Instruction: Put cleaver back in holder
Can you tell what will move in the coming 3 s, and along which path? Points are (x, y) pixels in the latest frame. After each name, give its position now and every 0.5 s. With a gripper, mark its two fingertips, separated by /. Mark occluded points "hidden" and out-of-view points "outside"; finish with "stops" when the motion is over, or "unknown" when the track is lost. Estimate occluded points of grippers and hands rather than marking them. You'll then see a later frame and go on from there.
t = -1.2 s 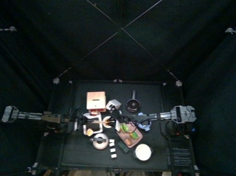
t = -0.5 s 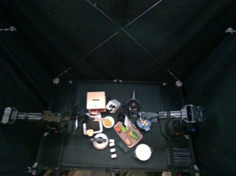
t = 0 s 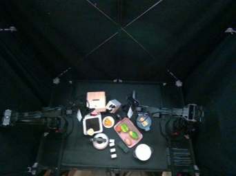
toy cleaver: (98, 110) (100, 108) (101, 106) (102, 106) (103, 106) (105, 105) (106, 105)
robot's left gripper: (91, 107)/(93, 111) (93, 104)/(95, 107) (96, 104)/(98, 107) (97, 104)/(99, 107) (97, 104)/(99, 108) (99, 104)/(101, 107) (101, 103)/(103, 106)
robot's right gripper: (120, 107)/(120, 107) (118, 102)/(119, 101) stops

